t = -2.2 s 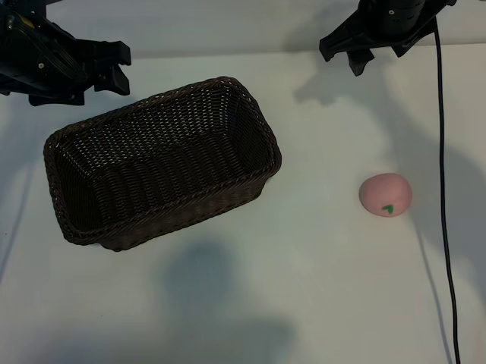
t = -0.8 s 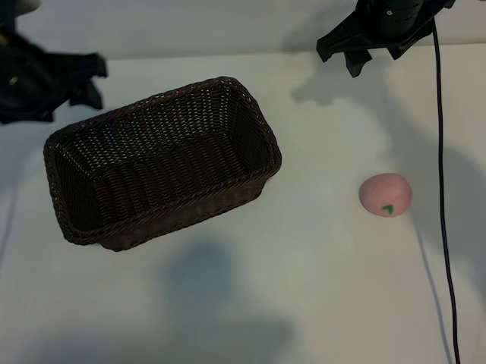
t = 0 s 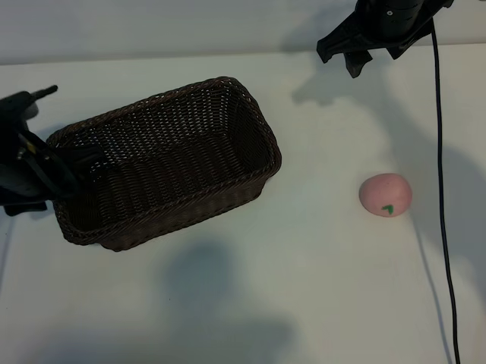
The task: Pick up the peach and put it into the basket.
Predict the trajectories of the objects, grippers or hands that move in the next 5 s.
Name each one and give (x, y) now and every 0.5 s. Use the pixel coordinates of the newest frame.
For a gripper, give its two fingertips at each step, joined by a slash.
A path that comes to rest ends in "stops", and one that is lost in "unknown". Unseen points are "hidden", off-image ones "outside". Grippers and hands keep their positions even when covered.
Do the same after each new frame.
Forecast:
dark brown wicker basket: (163, 162) (170, 160) (181, 152) (204, 131) (220, 125) (239, 126) (243, 129) stops
robot's left gripper: (49, 203)/(86, 188) (79, 200)/(90, 195) (95, 187)/(101, 184) (112, 155)/(117, 153) (129, 126)/(134, 124) (161, 133)/(166, 132) (163, 135)/(168, 133) (148, 134)/(182, 124) (112, 92)/(150, 83) (110, 85)/(145, 77) (110, 90)/(145, 81)
robot's right gripper: (352, 71)/(387, 56) (353, 71)/(387, 56) (353, 72)/(387, 56) (353, 72)/(387, 56) (353, 72)/(387, 56) (353, 72)/(387, 56) (353, 72)/(387, 56) (353, 71)/(387, 56) (352, 72)/(387, 56) (350, 72)/(385, 58) (411, 60)/(448, 56)

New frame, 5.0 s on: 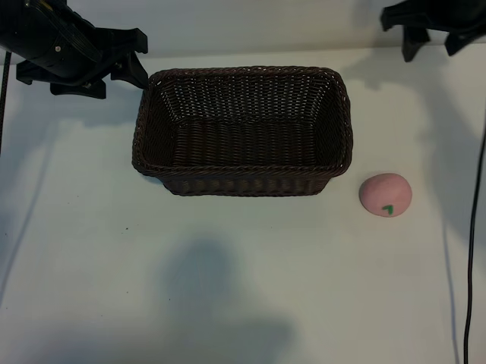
pink peach with green leaf: (386, 195) (386, 195) (386, 195) (386, 195) (385, 196) (389, 188) (397, 165) (397, 120) (347, 108) (294, 118) (269, 139)
robot's left gripper: (110, 90)/(145, 81) (110, 89)/(145, 81) (110, 85)/(145, 77) (110, 84)/(145, 76) (110, 82)/(145, 74) stops
robot's right gripper: (408, 57)/(445, 53) (425, 109)/(463, 105) (401, 160)/(436, 157) (378, 175)/(412, 171) (377, 191)/(406, 188) (392, 195)/(395, 195) (402, 163)/(405, 163) (409, 104)/(412, 103) (353, 105)/(356, 104) (291, 102)/(293, 101) (261, 128)/(264, 127)

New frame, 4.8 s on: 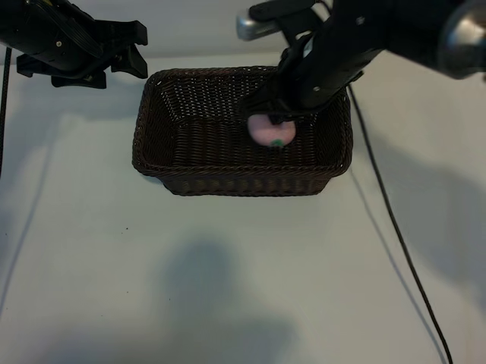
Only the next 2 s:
pink peach with green leaf: (272, 127) (267, 153) (272, 156) (277, 155) (277, 155)
robot's right gripper: (271, 118)/(274, 117) (256, 131)/(268, 126) (248, 131)/(279, 118) (307, 102)/(339, 94) (387, 66)/(422, 60)

